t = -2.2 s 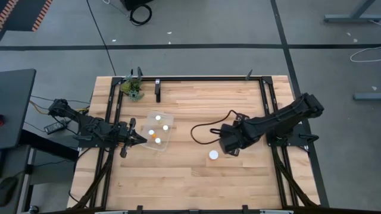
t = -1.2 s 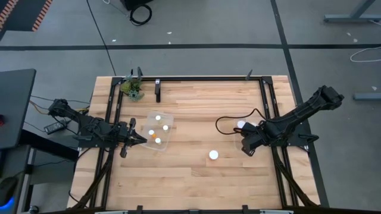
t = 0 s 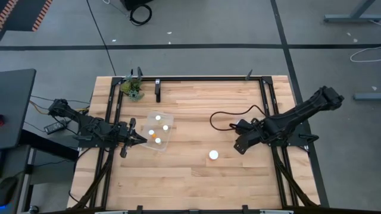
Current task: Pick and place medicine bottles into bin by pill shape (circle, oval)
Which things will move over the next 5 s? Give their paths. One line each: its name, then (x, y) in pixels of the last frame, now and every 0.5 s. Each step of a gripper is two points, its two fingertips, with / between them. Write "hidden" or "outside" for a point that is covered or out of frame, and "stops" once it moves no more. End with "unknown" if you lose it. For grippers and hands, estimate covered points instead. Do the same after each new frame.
robot's right gripper: (236, 141)/(242, 134) (225, 146)/(229, 139) (208, 152)/(210, 143) (205, 160)/(206, 150) (210, 159)/(211, 150) (211, 159)/(212, 151) (218, 153)/(220, 144) (230, 139)/(234, 131) (235, 138)/(239, 130) (239, 144)/(243, 136) (237, 145)/(241, 138)

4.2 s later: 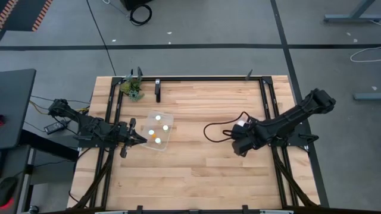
robot's right gripper: (238, 140)/(242, 132) (239, 145)/(243, 137) (237, 145)/(241, 138) (237, 146)/(242, 138) (235, 141)/(240, 134) (234, 132)/(238, 124) (227, 128)/(230, 119) (230, 121)/(232, 114) (234, 119)/(235, 115) (234, 122)/(234, 119) (233, 123)/(233, 121)

